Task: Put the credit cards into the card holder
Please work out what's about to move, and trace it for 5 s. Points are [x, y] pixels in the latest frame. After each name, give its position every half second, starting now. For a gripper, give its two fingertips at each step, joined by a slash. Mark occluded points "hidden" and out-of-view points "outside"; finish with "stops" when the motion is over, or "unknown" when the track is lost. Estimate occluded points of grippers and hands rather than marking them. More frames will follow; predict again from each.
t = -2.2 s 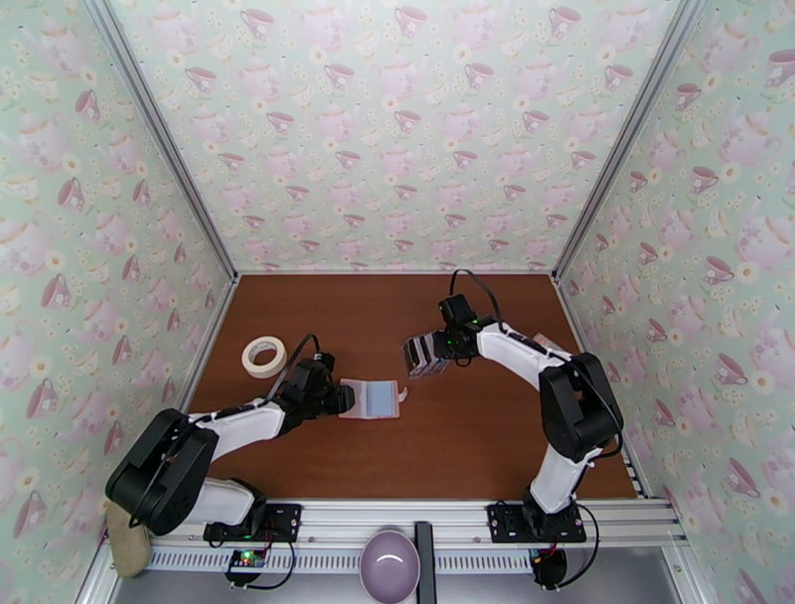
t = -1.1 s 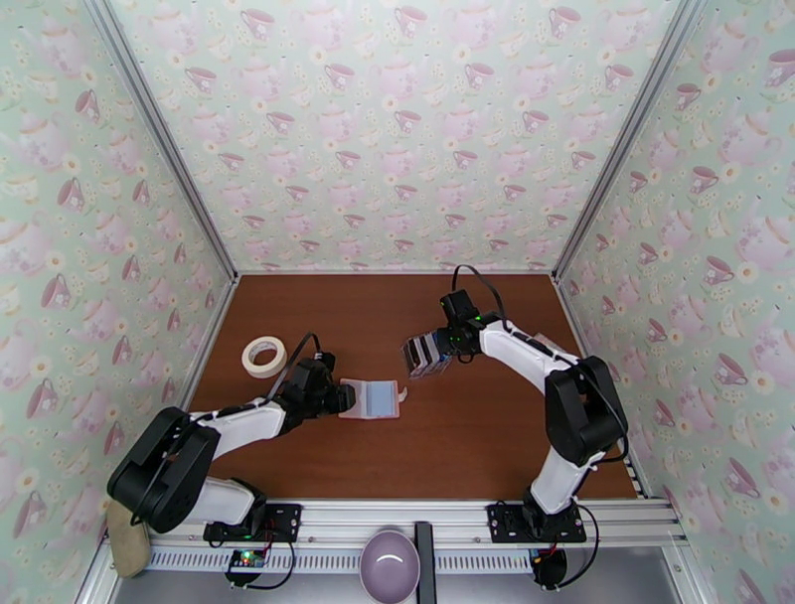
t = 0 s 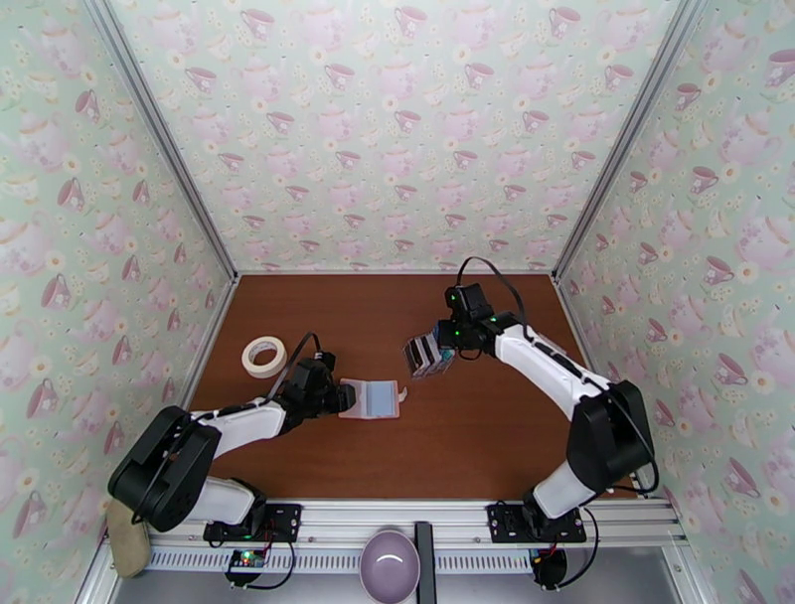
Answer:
blue credit card: [439, 336] [405, 362] [374, 377] [374, 391] [376, 397] [376, 398] [376, 398] [375, 398] [373, 398] stops
right gripper: [439, 334]/[442, 337] [411, 362]/[412, 367] [383, 377]/[384, 382] [381, 391]/[381, 396] [381, 397]/[381, 402] [381, 399]/[381, 404] [383, 399]/[383, 404] [381, 399]/[381, 404] [378, 400]/[378, 405] [374, 401]/[374, 406] [370, 401]/[370, 406]

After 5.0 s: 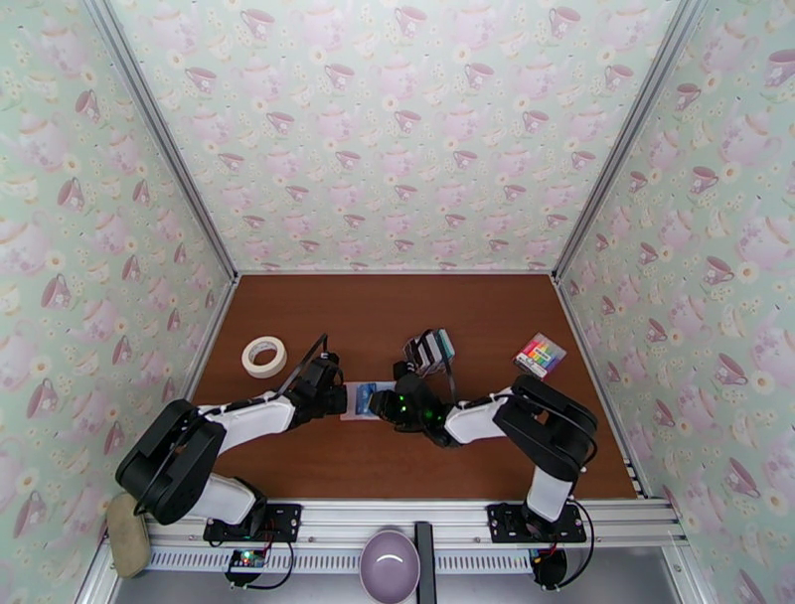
left gripper: [345, 395]/[345, 410] [345, 395]/[345, 410] [345, 395]/[345, 410] [346, 395]/[345, 410] [347, 395]/[346, 409] [344, 394]/[344, 408] [356, 398]/[355, 412] [367, 401]/[366, 417] [370, 403]/[369, 419] stops

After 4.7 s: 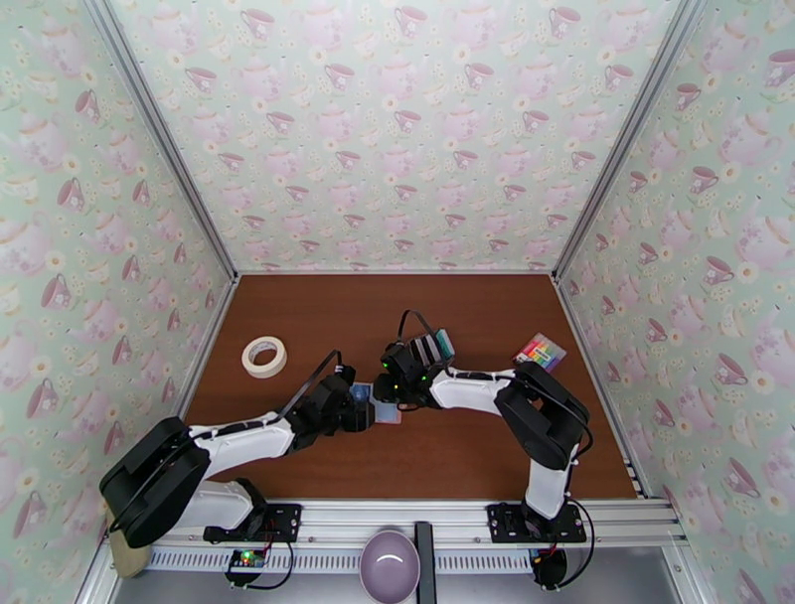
left gripper: [374, 406]/[373, 423] [376, 405]/[375, 422] [374, 405]/[373, 421] [371, 404]/[370, 420] [371, 404]/[370, 420] [372, 404]/[370, 420] [374, 404]/[373, 420] [368, 399]/[366, 416] [362, 395]/[359, 412] [357, 393]/[356, 409] [355, 394]/[354, 408]
right gripper: [374, 391]/[375, 399] [368, 388]/[369, 397] [368, 387]/[369, 396] [369, 386]/[370, 395] [372, 385]/[373, 393] [374, 386]/[375, 394] [369, 385]/[370, 393] [361, 381]/[362, 389] [352, 377]/[354, 385] [365, 369]/[367, 378] [392, 359]/[394, 369]

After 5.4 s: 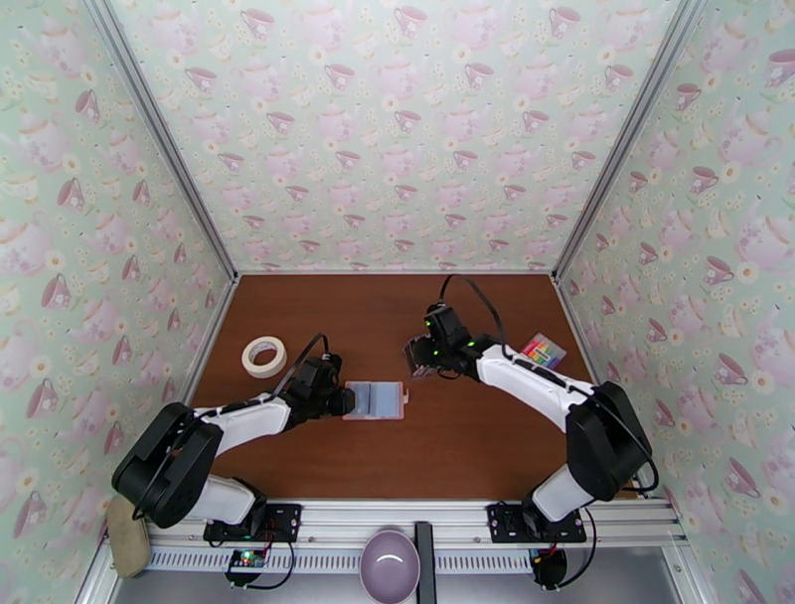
right gripper: [414, 350]/[416, 362] [429, 343]/[435, 354] [436, 340]/[443, 350] [431, 343]/[437, 352] [434, 342]/[439, 350] [430, 348]/[435, 358] [426, 350]/[431, 360] [431, 348]/[437, 357] stops

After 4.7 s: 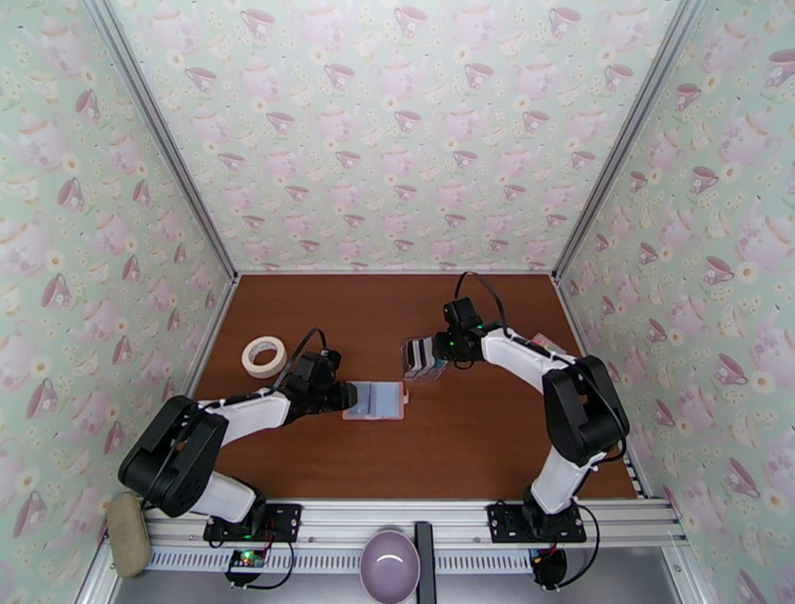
teal credit card: [440, 352] [442, 352] [443, 350] [445, 349] [444, 349] [443, 348] [435, 347] [396, 365] [382, 380] [373, 393] [378, 396]
right gripper: [435, 347]/[440, 354] [437, 348]/[442, 353] [440, 348]/[443, 352] [441, 346]/[445, 349] [440, 345]/[443, 347] [438, 343]/[442, 346] [431, 343]/[434, 347] [400, 364]/[401, 369] [388, 378]/[389, 384] [378, 390]/[379, 396] [381, 394]/[382, 399]

